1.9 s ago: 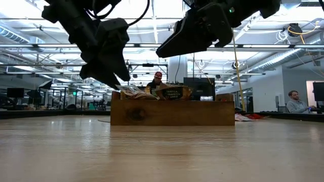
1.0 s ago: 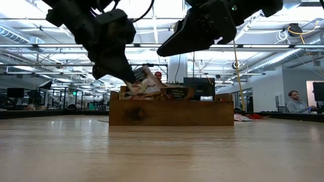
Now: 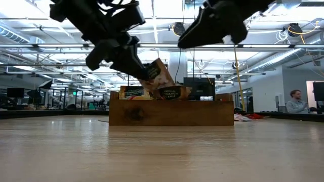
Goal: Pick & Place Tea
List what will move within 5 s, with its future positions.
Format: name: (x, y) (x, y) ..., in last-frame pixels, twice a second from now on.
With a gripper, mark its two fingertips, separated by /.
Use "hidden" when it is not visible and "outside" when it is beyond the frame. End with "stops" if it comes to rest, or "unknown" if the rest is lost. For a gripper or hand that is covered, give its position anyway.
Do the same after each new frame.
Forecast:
light brown tea packet: (156, 77) (165, 91) (168, 97) (169, 94) stops
robot's left gripper: (149, 77)/(149, 77) (158, 96)/(158, 96) (166, 90)/(165, 92) (166, 76)/(165, 80) (145, 16)/(136, 10) (95, 23)/(88, 15) (87, 36)/(80, 28) (87, 40)/(79, 32) stops
robot's right gripper: (176, 50)/(177, 45) (186, 42)/(188, 39) (188, 48)/(190, 45) (189, 50)/(191, 46) (217, 47)/(218, 47) (236, 59)/(238, 58) (247, 96)/(251, 94) (247, 114)/(251, 112) (255, 116)/(258, 113) (253, 116)/(253, 116) (248, 115)/(250, 113)

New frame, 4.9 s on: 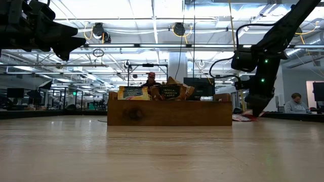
red tea packet: (253, 115) (251, 116) (251, 116) (252, 116) (223, 84) (201, 87) (201, 93) (201, 98) (201, 103) stops
robot's right gripper: (252, 117)/(252, 116) (241, 111)/(248, 109) (248, 121)/(252, 119) (251, 118)/(251, 118) (224, 87)/(224, 87) (203, 92)/(203, 92) (201, 101)/(201, 100) (199, 87)/(198, 86) (198, 97)/(196, 97) (197, 98)/(197, 98) (197, 95)/(197, 95)

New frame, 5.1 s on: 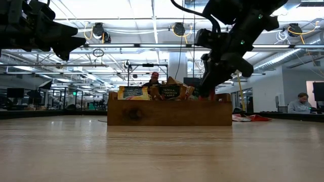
red tea packet: (259, 118) (259, 118) (259, 118) (259, 118) (259, 119) (254, 118) (239, 100) (220, 89) (211, 93) (202, 97) (202, 100)
robot's right gripper: (197, 94)/(197, 94) (193, 91)/(193, 90) (202, 79)/(202, 76) (250, 110)/(248, 105) (252, 118)/(252, 114) (255, 124)/(255, 123) (238, 104)/(238, 104) (210, 75)/(210, 75) (206, 95)/(206, 95) (201, 93)/(200, 91) (199, 88)/(198, 84)

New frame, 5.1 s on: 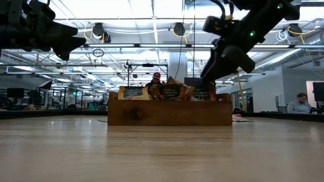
red tea packet: (240, 119) (240, 119) (240, 119) (236, 119) (229, 113) (217, 101) (204, 88) (198, 87) (199, 87) (203, 90) (205, 97)
robot's right gripper: (200, 85)/(199, 81) (232, 107)/(233, 103) (233, 120)/(235, 119) (234, 125)/(236, 124) (232, 121)/(232, 121) (211, 75)/(211, 75) (203, 81)/(203, 81) (198, 90)/(199, 89) (199, 88)/(203, 85) (199, 87)/(202, 84) (191, 77)/(193, 75)

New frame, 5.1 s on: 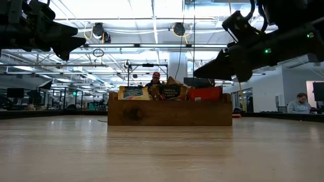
wooden tea box: (170, 111) (170, 111) (170, 111) (170, 111) (170, 111) (172, 111) (175, 111) (181, 111) stops
red tea packet: hidden hidden hidden hidden (202, 100) (203, 100) (205, 101) (209, 101) hidden hidden hidden
red tea packet: (205, 98) (205, 98) (205, 98) (210, 88) (215, 77) (217, 82) (217, 94) (216, 94) (204, 91) (209, 99) (209, 99)
robot's right gripper: (191, 77)/(193, 76) (213, 84)/(211, 83) (220, 99)/(215, 96) (208, 85)/(208, 85) (208, 59)/(208, 59) (217, 81)/(217, 81) (213, 89)/(213, 89) (207, 89)/(207, 89) (194, 86)/(191, 84) (196, 82)/(193, 79) (214, 98)/(214, 98)

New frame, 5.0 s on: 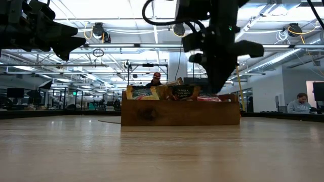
robot's right gripper: (213, 96)/(213, 96) (217, 109)/(217, 109) (216, 122)/(216, 122) (204, 115)/(204, 115) (198, 107)/(198, 107) (193, 82)/(193, 82) (221, 90)/(221, 86) (233, 113)/(234, 108) (235, 122)/(235, 117) (241, 121)/(241, 121) (224, 95)/(224, 95)

